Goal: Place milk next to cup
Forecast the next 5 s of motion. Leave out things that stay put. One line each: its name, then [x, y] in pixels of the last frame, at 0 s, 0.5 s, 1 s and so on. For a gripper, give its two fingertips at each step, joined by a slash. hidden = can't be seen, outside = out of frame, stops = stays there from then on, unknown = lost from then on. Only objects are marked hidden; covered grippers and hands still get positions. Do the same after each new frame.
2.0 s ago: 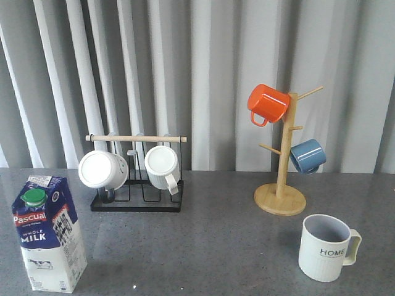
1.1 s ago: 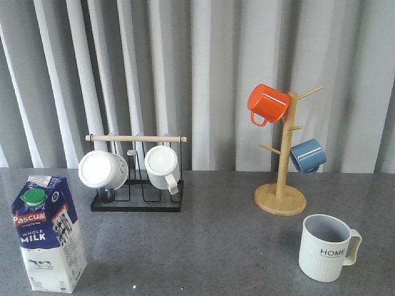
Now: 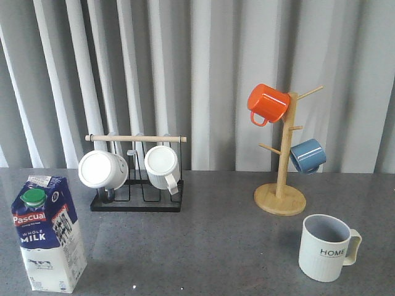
white HOME mug: [327, 248] [327, 248] [327, 248] [327, 248] [327, 248] [327, 248] [327, 248] [327, 248] [301, 245] [225, 246] [200, 252]
robot's right gripper: outside outside outside outside outside [391, 266]/outside [380, 252]/outside [362, 247]/[385, 246] [331, 239]/[332, 239] [253, 247]/[254, 247] [238, 250]/[239, 250]

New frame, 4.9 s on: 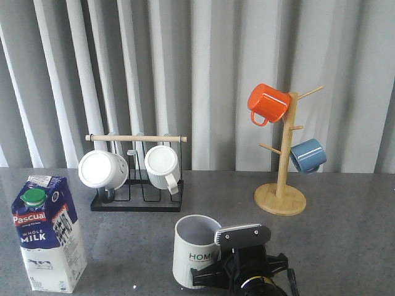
white HOME mug: [199, 252] [201, 255] [202, 258] stops
robot's left gripper: outside outside outside outside outside outside outside outside [14, 188]/[55, 189] [36, 218]/[72, 218] [42, 215]/[65, 215]
robot's right gripper: [235, 248]/[236, 248] [241, 254]/[243, 254] [240, 262]/[256, 258] [272, 245]/[289, 237] outside outside stops

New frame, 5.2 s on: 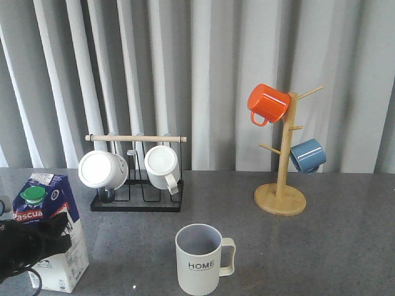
blue and white milk carton: [51, 232] [86, 215] [117, 215] [138, 232] [148, 237] [147, 236] [147, 236] [150, 238] stops
robot's left gripper: [42, 215]/[65, 215] [40, 193]/[65, 185] [108, 200]/[134, 194] [132, 220]/[157, 217] [136, 223]/[162, 220] [136, 222]/[161, 220] [136, 222]/[161, 220] [138, 225]/[165, 223] [129, 213]/[172, 211] [85, 127]/[102, 126] [78, 85]/[78, 85]

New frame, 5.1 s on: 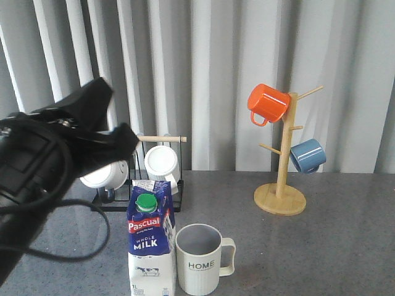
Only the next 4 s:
robot's left gripper: [111, 81]/[111, 81] [41, 172]/[41, 172] outside outside stops

